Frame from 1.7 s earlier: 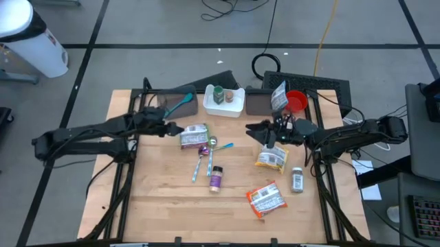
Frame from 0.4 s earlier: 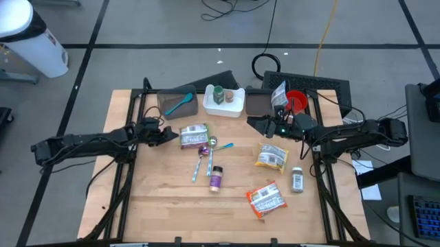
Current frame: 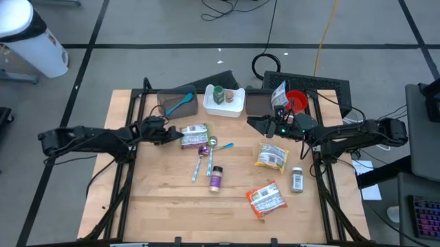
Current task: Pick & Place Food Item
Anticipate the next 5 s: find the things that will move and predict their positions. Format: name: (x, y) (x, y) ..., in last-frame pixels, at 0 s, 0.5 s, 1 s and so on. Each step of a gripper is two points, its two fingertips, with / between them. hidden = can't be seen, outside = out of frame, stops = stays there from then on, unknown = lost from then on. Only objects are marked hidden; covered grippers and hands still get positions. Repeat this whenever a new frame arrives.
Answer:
robot's left gripper: (177, 141)/(184, 138) (178, 141)/(181, 140) (181, 137)/(182, 136) (186, 133)/(187, 132) (185, 135)/(187, 134) (181, 136)/(183, 136) (180, 137)/(182, 137) (181, 140)/(183, 139) (185, 139)/(187, 139) (187, 137)/(189, 137) (191, 135)/(191, 135)
robot's right gripper: (247, 121)/(247, 118) (247, 121)/(247, 118) (247, 121)/(247, 118) (245, 126)/(246, 122) stops

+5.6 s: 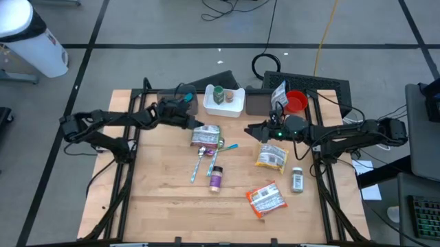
green and maroon snack bag: (206, 136) (206, 136) (206, 136) (209, 136) (216, 136) (222, 136) (234, 133) (235, 142) (241, 149) (240, 151) (239, 152)
robot's left gripper: (204, 125)/(204, 125) (208, 120)/(208, 120) (209, 119)/(209, 119) (209, 113)/(209, 113) (209, 112)/(209, 112) (210, 109)/(210, 109) (215, 104)/(215, 105) (225, 104)/(226, 106) (236, 119)/(234, 128) (239, 125)/(236, 136) (242, 134)/(238, 143)
robot's right gripper: (244, 130)/(247, 127) (222, 138)/(229, 136) (213, 139)/(221, 137) (215, 139)/(219, 138) (217, 136)/(217, 136) (224, 127)/(224, 127) (236, 130)/(236, 130) (238, 138)/(238, 138) (241, 146)/(241, 146) stops

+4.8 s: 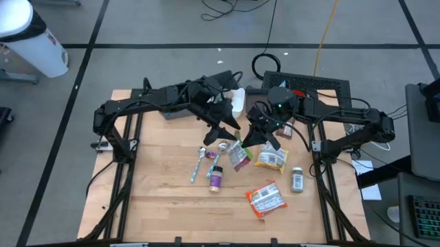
green and maroon snack bag: (239, 152) (240, 152) (239, 148) (236, 140) (233, 129) (231, 116) (231, 113) (231, 114) (233, 115) (231, 113) (231, 110)
robot's left gripper: (240, 129)/(236, 140) (241, 136)/(239, 141) (241, 137)/(241, 138) (235, 130)/(235, 130) (231, 118)/(231, 118) (229, 108)/(229, 108) stops
robot's right gripper: (242, 147)/(242, 147) (242, 148)/(242, 148) (241, 146)/(241, 146) (241, 140)/(239, 137) (240, 114)/(238, 109) (234, 110)/(236, 103) (231, 114)/(233, 107) (231, 115)/(233, 111) (231, 112)/(232, 109) stops

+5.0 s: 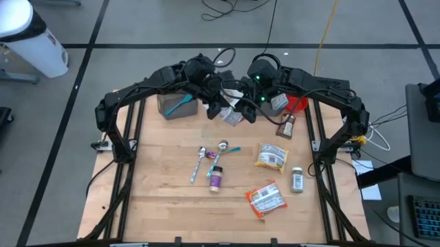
green and maroon snack bag: (231, 110) (231, 108) (232, 107) (233, 105) (245, 92) (259, 83) (267, 91) (269, 94) (272, 96) stops
robot's left gripper: (229, 105)/(229, 105) (231, 104)/(231, 104) (233, 103)/(233, 103) (230, 85)/(232, 90) (201, 58)/(205, 61) (196, 64)/(199, 69) (196, 85)/(196, 89) stops
robot's right gripper: (234, 111)/(235, 107) (236, 111)/(237, 110) (236, 109)/(236, 109) (238, 108)/(238, 108) (246, 89)/(246, 89) (261, 72)/(261, 72) (267, 84)/(267, 84) (267, 85)/(267, 85) (270, 89)/(270, 89) (271, 93)/(271, 93) (275, 90)/(275, 90)

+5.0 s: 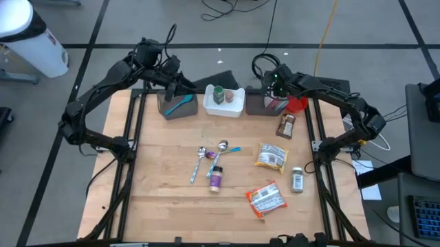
robot's left gripper: (196, 87)/(196, 92) (196, 85)/(196, 90) (196, 85)/(196, 90) (196, 85)/(196, 90) (196, 85)/(196, 90) (196, 85)/(196, 90) (196, 83)/(196, 88) (184, 74)/(185, 78) (195, 112)/(193, 119) (217, 143)/(212, 149) (208, 167)/(210, 173)
robot's right gripper: (275, 90)/(275, 90) (275, 94)/(275, 94) (276, 93)/(276, 93) (276, 93)/(276, 93) (276, 93)/(276, 93) (275, 92)/(278, 92) (277, 88)/(280, 88) (257, 86)/(260, 86) (241, 104)/(241, 103) (231, 133)/(230, 131) (229, 182)/(228, 180)

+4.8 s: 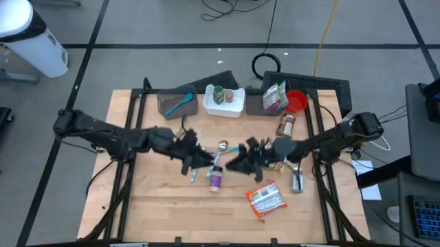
silver spoon with light blue handle: (198, 164) (198, 164) (198, 164) (198, 164) (198, 164) (199, 165) (200, 162) (195, 153) (192, 136) (203, 142) (214, 147)
robot's left gripper: (215, 159)/(214, 164) (196, 166)/(199, 172) (193, 149)/(197, 153) (190, 145)/(193, 147) (195, 149)/(198, 151) (205, 152)/(208, 155) (205, 153)/(205, 153) (199, 140)/(200, 140) (192, 118)/(192, 118) (211, 124)/(211, 124) (220, 129)/(221, 129)
robot's right gripper: (226, 168)/(225, 165) (230, 184)/(229, 182) (224, 162)/(224, 160) (222, 140)/(222, 139) (222, 136)/(222, 135) (222, 140)/(222, 138) (222, 142)/(222, 140) (222, 142)/(222, 141) (222, 142)/(222, 140) (217, 138)/(217, 135) (217, 133)/(217, 129)

